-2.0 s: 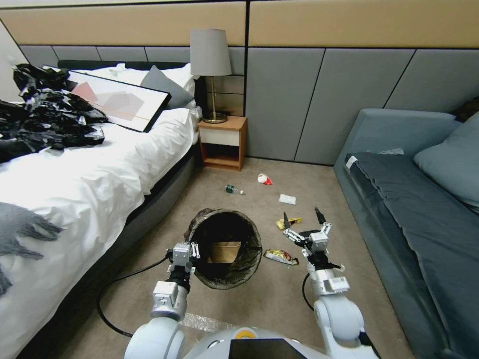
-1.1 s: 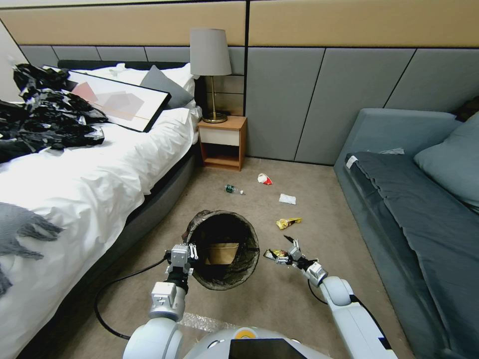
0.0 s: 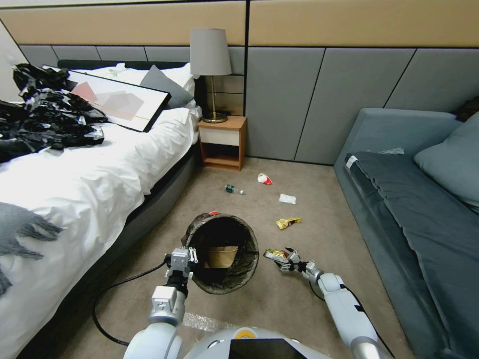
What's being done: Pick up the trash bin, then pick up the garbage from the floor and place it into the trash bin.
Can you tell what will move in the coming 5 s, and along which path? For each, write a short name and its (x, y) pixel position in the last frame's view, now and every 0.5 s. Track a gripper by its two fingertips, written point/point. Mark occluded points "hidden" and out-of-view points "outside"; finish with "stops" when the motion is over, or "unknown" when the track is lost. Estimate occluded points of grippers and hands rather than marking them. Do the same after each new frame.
gold and silver snack wrapper: (281, 257) (281, 257) (280, 257) (279, 253) (281, 248) (282, 236) (278, 209) (260, 202) (227, 227) (221, 236) (217, 243)
robot's right gripper: (285, 249)/(274, 262) (287, 254)/(275, 264) (288, 257)/(277, 263) (286, 257)/(280, 261) (284, 258)/(283, 258) (281, 248)/(281, 248) (276, 213)/(276, 213) (252, 212)/(252, 212) (222, 245)/(222, 245) (222, 250)/(221, 251) (226, 248)/(220, 255)

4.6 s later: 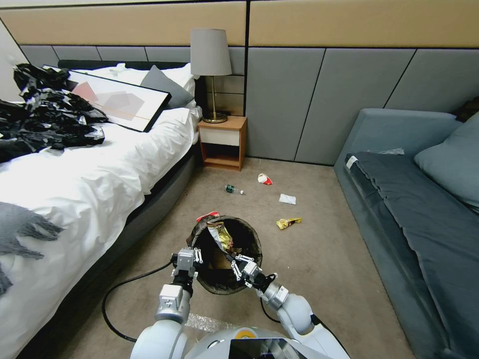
gold and silver snack wrapper: (221, 237) (216, 245) (210, 253) stops
yellow snack wrapper: (287, 223) (287, 223) (287, 223) (287, 223) (287, 223) (287, 224) (287, 225) (290, 234) (295, 248) (297, 257) (299, 262)
robot's right gripper: (222, 251)/(222, 251) (228, 247)/(220, 256) (234, 243)/(216, 264) (244, 232)/(223, 253) (318, 217)/(285, 221) (335, 236)/(303, 234) (335, 236)/(303, 235) (338, 234)/(305, 233) (337, 234)/(305, 233) (336, 233)/(304, 232) (334, 230)/(302, 230)

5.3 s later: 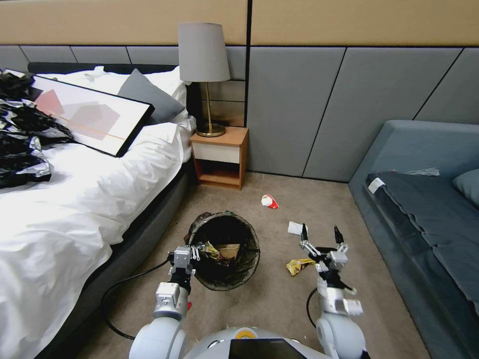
robot's right gripper: (333, 226)/(303, 224) (317, 244)/(294, 237) (311, 268)/(291, 261) (312, 281)/(293, 272) (306, 272)/(288, 264) (306, 268)/(288, 260) (306, 259)/(290, 252) (306, 262)/(299, 259) (309, 262)/(309, 262) (307, 263)/(307, 263) (308, 264)/(302, 262)

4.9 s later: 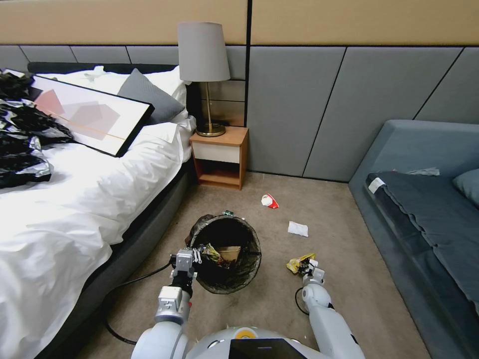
black-lined trash bin: (225, 254) (225, 254) (225, 255) (225, 255) (225, 255) (226, 256) (226, 255) (228, 257) (231, 259) stops
yellow snack wrapper: (299, 263) (298, 262) (298, 262) (300, 262) (301, 261) (301, 258) (301, 248) (286, 214) (248, 230) (237, 244) (235, 253)
robot's left gripper: (196, 237)/(196, 237) (197, 237)/(197, 237) (198, 237)/(198, 237) (197, 238)/(198, 238) (197, 238)/(198, 238) (197, 237)/(198, 237) (198, 237)/(198, 237) (200, 240)/(201, 240) (204, 242)/(205, 242) stops
robot's right gripper: (307, 264)/(302, 262) (310, 264)/(300, 260) (309, 261)/(298, 257) (311, 263)/(300, 259) (308, 260)/(303, 258) (303, 258)/(303, 258) (304, 246)/(304, 246) (290, 199)/(290, 199) (242, 219)/(242, 219) (229, 246)/(229, 246) (232, 249)/(231, 250)

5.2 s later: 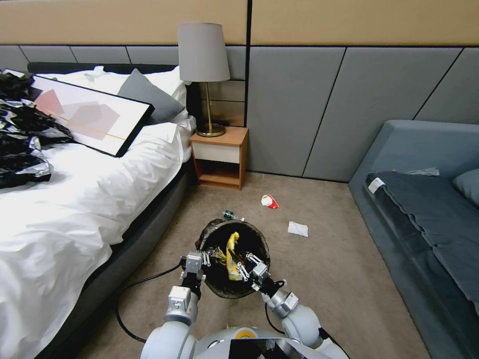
robot's right gripper: (234, 246)/(228, 251) (242, 241)/(224, 256) (255, 225)/(230, 244) (310, 210)/(277, 216) (355, 235)/(320, 232) (351, 235)/(317, 233) (353, 235)/(319, 232) stops

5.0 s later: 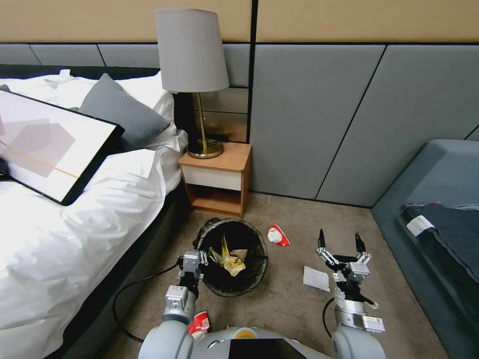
robot's right gripper: (355, 233)/(320, 231) (355, 233)/(320, 231) (348, 224)/(316, 221) (338, 217)/(308, 216) (330, 233)/(304, 232) (325, 250)/(302, 248) (323, 267)/(302, 265) (326, 277)/(305, 275) (326, 281)/(305, 278) (324, 285)/(306, 282) (325, 287)/(307, 284)

